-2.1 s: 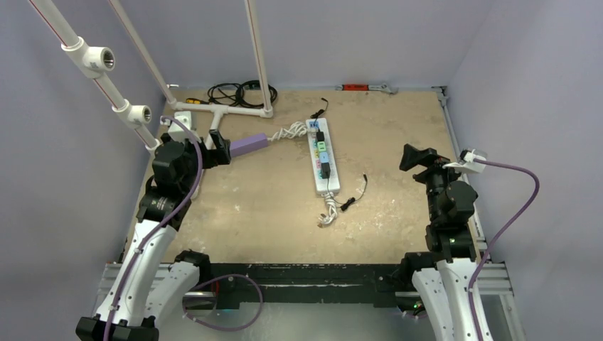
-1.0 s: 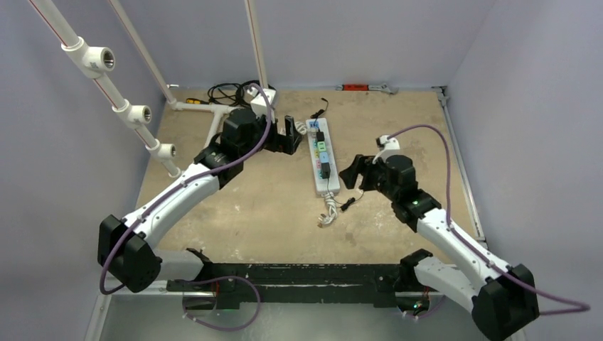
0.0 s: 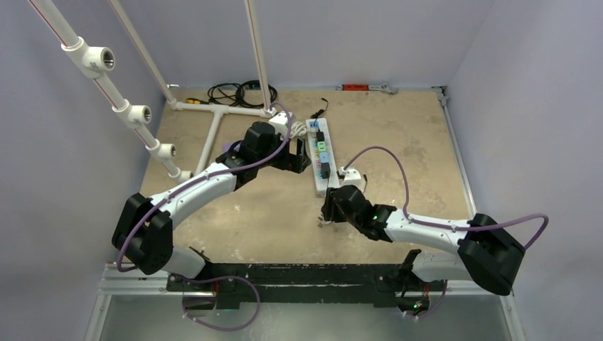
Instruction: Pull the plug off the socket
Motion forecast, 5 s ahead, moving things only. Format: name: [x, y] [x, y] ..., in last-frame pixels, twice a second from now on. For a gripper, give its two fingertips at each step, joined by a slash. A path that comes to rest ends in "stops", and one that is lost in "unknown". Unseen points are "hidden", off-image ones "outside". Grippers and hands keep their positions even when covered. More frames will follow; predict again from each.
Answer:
white power strip: [322, 156] [322, 156] [312, 172] [304, 187] [302, 191] [303, 193] [308, 197] [318, 207] stops
black adapter plug with cord: [325, 170] [325, 170] [307, 187] [293, 204] [291, 209] [292, 209] [296, 212] [302, 219] [302, 219] hidden hidden
blue plug: [323, 157] [323, 157] [310, 174] [298, 192] [296, 196] [298, 196] [303, 200] [312, 209] hidden hidden hidden
green plug: [321, 146] [321, 146] [312, 163] [303, 181] hidden hidden hidden hidden [320, 198] stops
purple power strip: [246, 145] [246, 145] [245, 143] [245, 140] [245, 139] [246, 140] [255, 145] [272, 150] stops
robot's left gripper: [289, 155]/[311, 162] [289, 155]/[311, 162] [288, 155]/[310, 162] [283, 156]/[306, 163] [289, 162]/[311, 169] [301, 177]/[317, 183] [316, 185]/[320, 188] [318, 187]/[334, 205] [303, 193]/[319, 213] [301, 207]/[312, 222] [301, 208]/[311, 221]
robot's right gripper: [322, 208]/[333, 207] [326, 211]/[335, 211] [309, 224]/[310, 223] [279, 248]/[294, 244] [304, 215]/[328, 215] [329, 196]/[351, 202] [337, 188]/[358, 194] [349, 179]/[369, 188] [347, 186]/[364, 193] [346, 185]/[361, 190] [343, 186]/[356, 190]

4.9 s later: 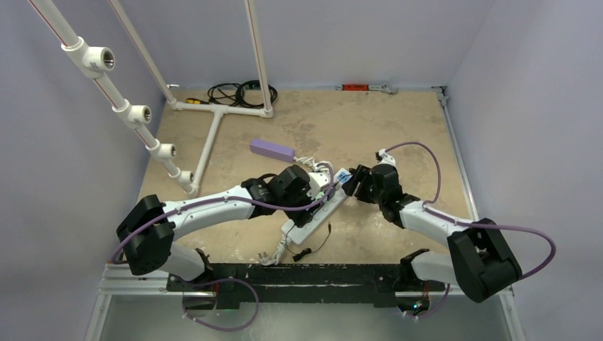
robot's left gripper: [301, 207]/[311, 221] [300, 210]/[309, 221] [302, 216]/[306, 221] [300, 212]/[303, 217] [299, 212]/[303, 217] [295, 208]/[299, 212] [295, 210]/[299, 215] [292, 208]/[296, 213] [291, 207]/[295, 211] stops

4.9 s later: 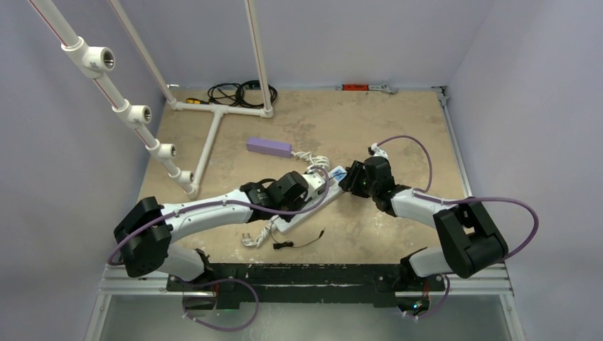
black adapter plug with cord: hidden hidden [271, 187] hidden hidden [232, 163] [233, 167] stops
robot's left gripper: [291, 206]/[294, 211] [287, 198]/[291, 202] [280, 182]/[285, 186] [255, 118]/[262, 121] [230, 136]/[237, 138] [230, 159]/[235, 161] [231, 163]/[241, 166] [238, 154]/[260, 161] [284, 170]/[301, 185] [294, 193]/[307, 209] [296, 199]/[303, 209]

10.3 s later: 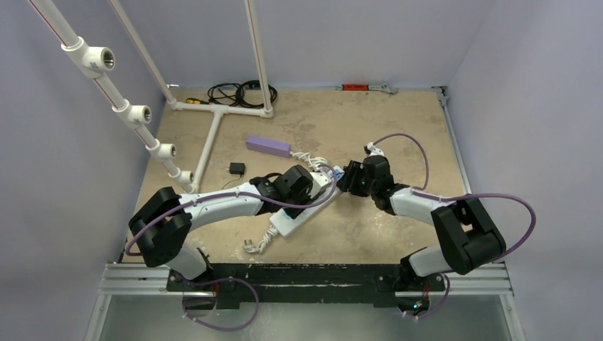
robot's left gripper: [298, 206]/[302, 211] [296, 203]/[300, 208] [295, 202]/[299, 206] [297, 205]/[301, 210] [295, 202]/[298, 206] [294, 201]/[298, 205] [294, 201]/[298, 205] [292, 198]/[296, 203] [289, 188]/[293, 192] [286, 181]/[291, 184] [241, 169]/[247, 172]

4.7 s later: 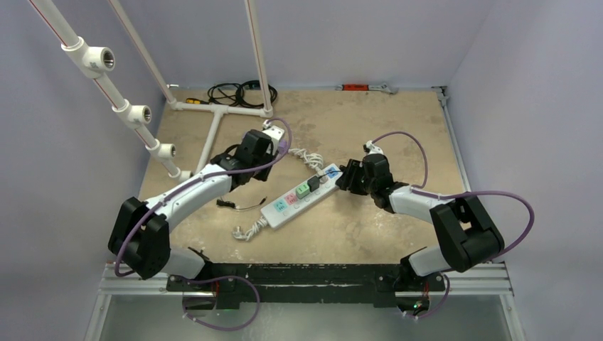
robot's left gripper: [262, 168]/[268, 171] [233, 176]/[239, 178] [232, 175]/[243, 179] [230, 162]/[256, 169] [272, 166]/[293, 181] [288, 182]/[305, 199] [296, 189]/[308, 202] [302, 186]/[310, 194] [303, 191]/[308, 197] stops

